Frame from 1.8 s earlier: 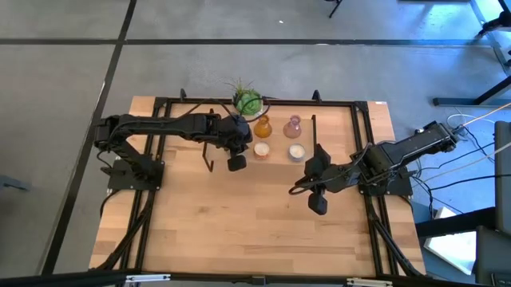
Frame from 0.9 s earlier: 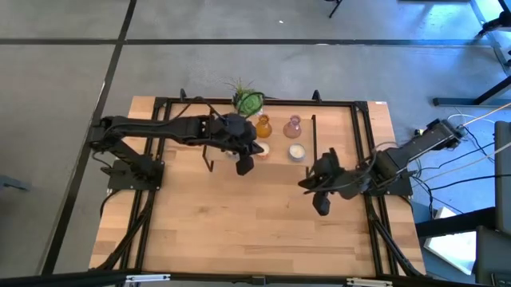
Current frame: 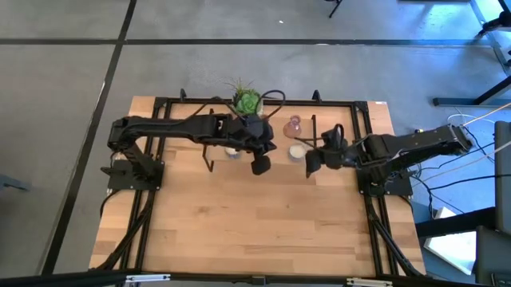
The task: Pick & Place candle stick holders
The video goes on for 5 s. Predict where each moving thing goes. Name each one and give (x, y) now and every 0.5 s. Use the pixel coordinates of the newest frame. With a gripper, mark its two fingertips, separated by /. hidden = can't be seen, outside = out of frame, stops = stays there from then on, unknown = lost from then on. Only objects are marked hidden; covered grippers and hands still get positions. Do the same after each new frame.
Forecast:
robot's left gripper: (276, 149)/(276, 149) (272, 149)/(272, 149) (269, 154)/(269, 154) (268, 154)/(268, 154) (268, 155)/(268, 155) (268, 155)/(268, 155) (268, 154)/(268, 154) (268, 154)/(268, 154) (268, 155)/(268, 155) (266, 150)/(266, 150) (259, 134)/(259, 134)
robot's right gripper: (308, 152)/(308, 152) (311, 152)/(311, 152) (306, 154)/(306, 154) (307, 151)/(307, 151) (308, 150)/(308, 150) (307, 150)/(308, 150) (306, 150)/(306, 150) (308, 150)/(308, 150) (306, 151)/(306, 151) (304, 138)/(304, 138) (304, 171)/(304, 171)

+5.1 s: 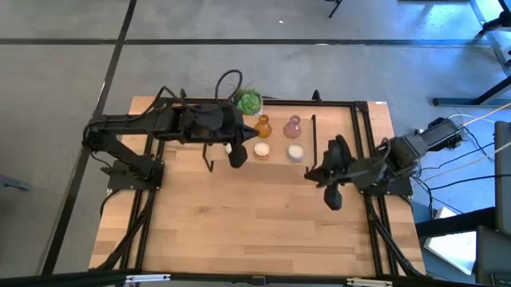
robot's left gripper: (259, 133)/(259, 133) (280, 109)/(280, 109) (293, 109)/(293, 109) (292, 103)/(292, 103) (294, 106)/(294, 106) (296, 109)/(296, 109) (298, 111)/(298, 111) (299, 114)/(299, 114) (280, 128)/(280, 128) (249, 143)/(249, 143) (211, 152)/(211, 152)
robot's right gripper: (305, 176)/(305, 176) (326, 182)/(326, 182) (344, 181)/(344, 181) (347, 178)/(347, 178) (334, 182)/(334, 182) (324, 169)/(324, 169) (320, 165)/(320, 165) (319, 160)/(319, 160) stops

